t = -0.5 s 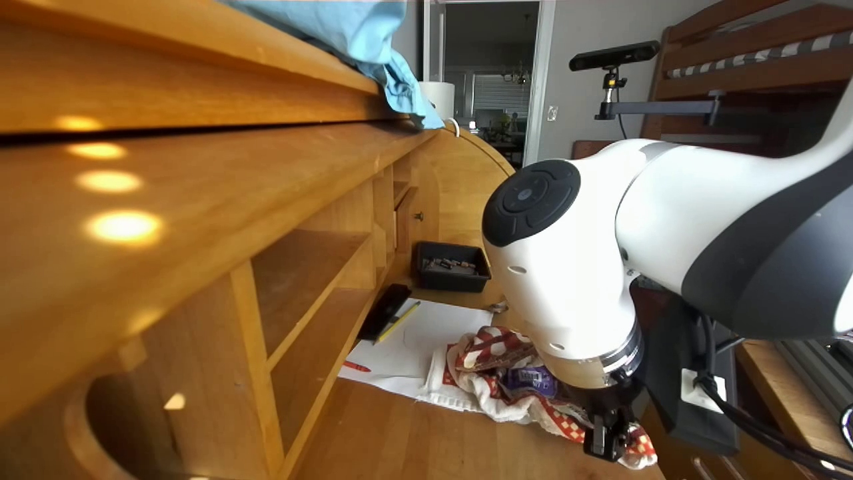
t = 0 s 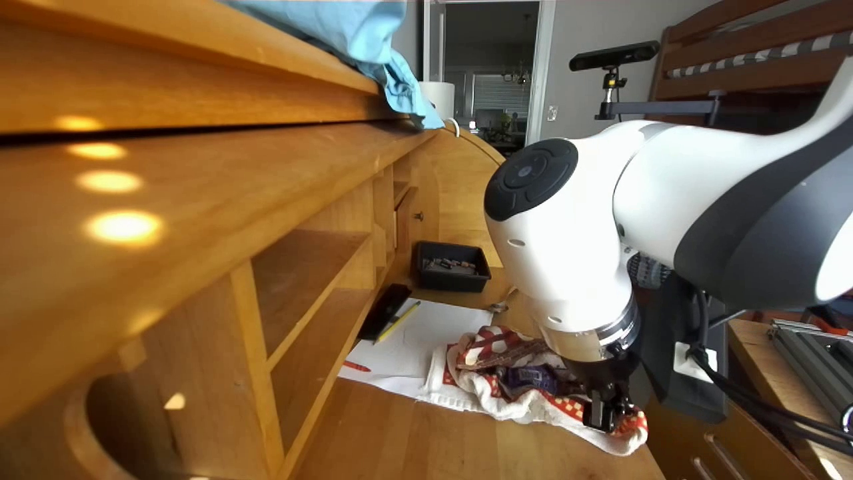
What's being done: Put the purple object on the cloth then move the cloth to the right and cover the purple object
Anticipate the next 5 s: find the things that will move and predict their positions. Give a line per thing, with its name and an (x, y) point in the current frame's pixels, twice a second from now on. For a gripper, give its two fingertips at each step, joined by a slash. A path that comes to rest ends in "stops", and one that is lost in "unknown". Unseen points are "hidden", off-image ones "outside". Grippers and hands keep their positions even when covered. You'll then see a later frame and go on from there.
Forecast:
red and white patterned cloth: (533, 385) (532, 374) (531, 363) (524, 358) (515, 354) (503, 356) (493, 359) (488, 360) (483, 361) stops
purple packet: (530, 380) (529, 368) (528, 355) (521, 350) (512, 349) (504, 352) hidden hidden hidden hidden hidden
gripper: (619, 405)/(618, 407) (610, 348)/(609, 350) (598, 313)/(597, 314) (580, 301)/(579, 302) (541, 289)/(540, 290) (499, 291)/(498, 293) (474, 304)/(474, 305) (466, 315)/(465, 317) (440, 324)/(439, 325) (432, 353)/(432, 354) (433, 353)/(433, 376)

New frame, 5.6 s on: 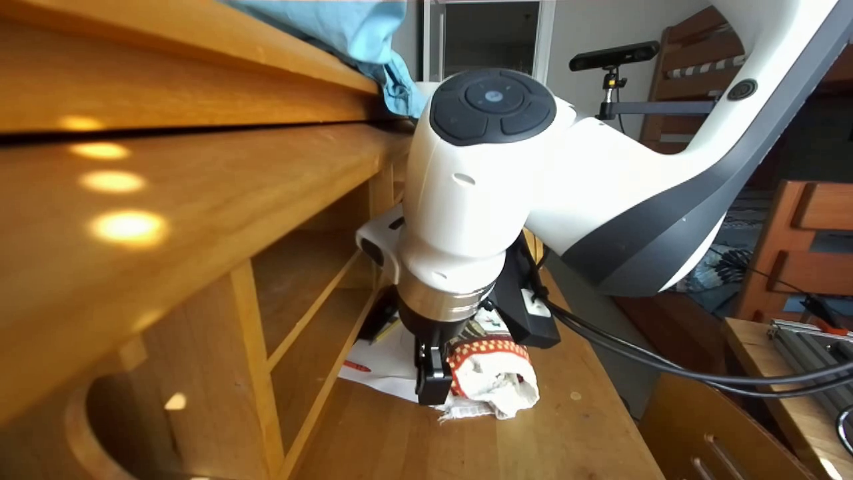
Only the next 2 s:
gripper: (417, 325)/(422, 388) (437, 313)/(436, 380) (511, 311)/(508, 380) (543, 277)/(547, 343) (556, 274)/(552, 330)

